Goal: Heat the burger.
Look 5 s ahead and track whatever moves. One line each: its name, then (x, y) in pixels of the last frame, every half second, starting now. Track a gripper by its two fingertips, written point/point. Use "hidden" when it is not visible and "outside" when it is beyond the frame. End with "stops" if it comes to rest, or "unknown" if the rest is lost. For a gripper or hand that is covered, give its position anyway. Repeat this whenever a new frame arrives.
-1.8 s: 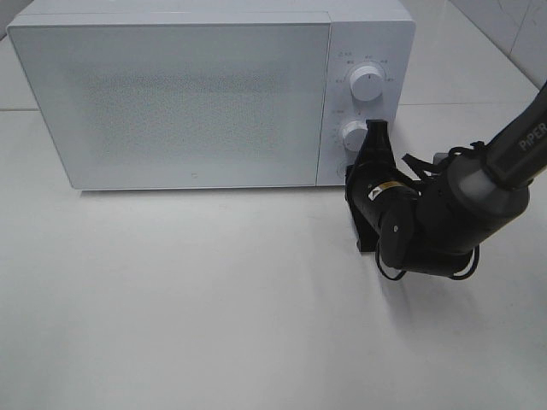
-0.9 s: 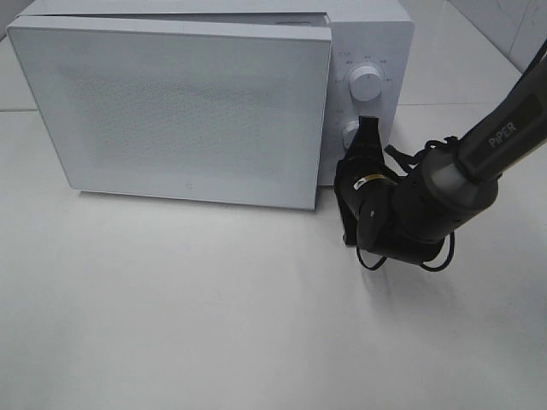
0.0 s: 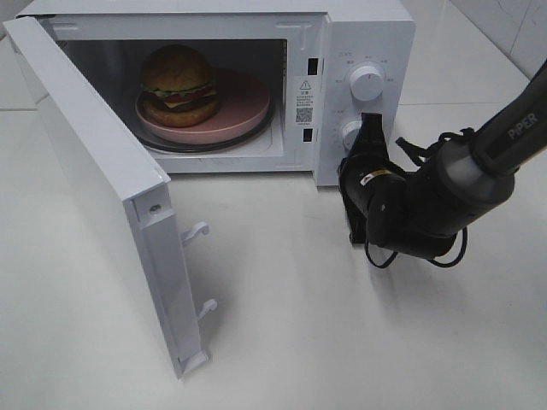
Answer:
right gripper: (347, 162)/(347, 167) (350, 177)/(350, 183) (335, 204)/(338, 208) (344, 233)/(347, 237) (373, 241)/(377, 245) (385, 238)/(409, 225) (349, 212)/(375, 204) (314, 185)/(342, 182) (281, 176)/(304, 174) (252, 169)/(269, 171) (237, 156)/(249, 170)

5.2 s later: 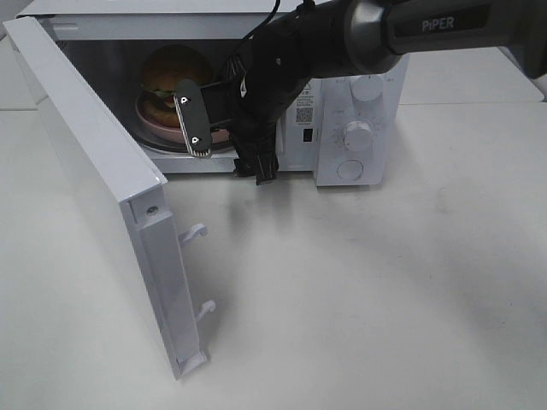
pink plate: (203, 106) (203, 106) (203, 105) (196, 110) (190, 117) (184, 131) (195, 130) (217, 143) (247, 166) (291, 197) (357, 223)
burger: (179, 86) (179, 86) (178, 85) (172, 90) (167, 97) (162, 109) (171, 110) (192, 123) (220, 145) (260, 172) (317, 192)
right gripper: (234, 152)/(244, 169) (227, 132)/(227, 157) (229, 132)/(229, 142) (226, 135)/(226, 145) (225, 141)/(225, 149) (230, 152)/(230, 161) (244, 153)/(245, 161) (269, 168)/(271, 176) (302, 192)/(304, 202) (349, 240)/(355, 251) (411, 282)/(421, 299)

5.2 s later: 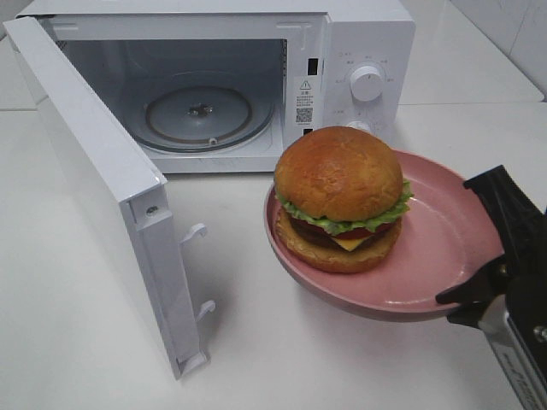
pink plate: (385, 233) (476, 225) (545, 224) hidden hidden hidden (545, 303) hidden (545, 293) stops
burger: (341, 199) (435, 180) (545, 175) hidden hidden hidden hidden hidden hidden hidden hidden
right gripper: (437, 298)/(448, 318) (515, 293)/(522, 315) outside outside (545, 316)/(545, 329) (545, 312)/(545, 325) (538, 318)/(535, 333) (543, 311)/(532, 326) (544, 287)/(523, 304) (545, 279)/(532, 296) (545, 273)/(538, 289)

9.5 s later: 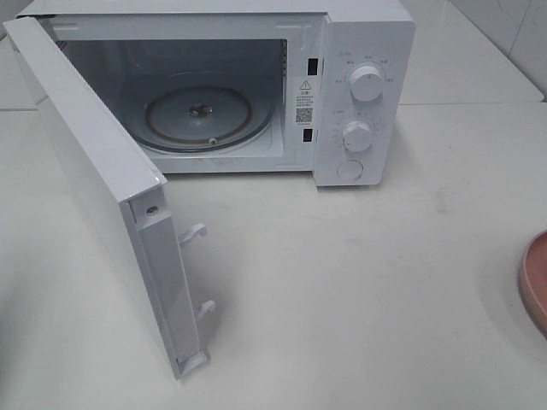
white microwave door: (114, 190) (114, 190) (114, 190) (122, 183) (159, 149) (175, 121) (178, 106) stops
left gripper: outside outside outside (69, 138)/(72, 148) (131, 124)/(135, 133) (191, 105)/(195, 112) (226, 90)/(232, 94) (232, 102)/(238, 106) (237, 115)/(243, 119) (256, 184)/(264, 192) (203, 229)/(214, 240)

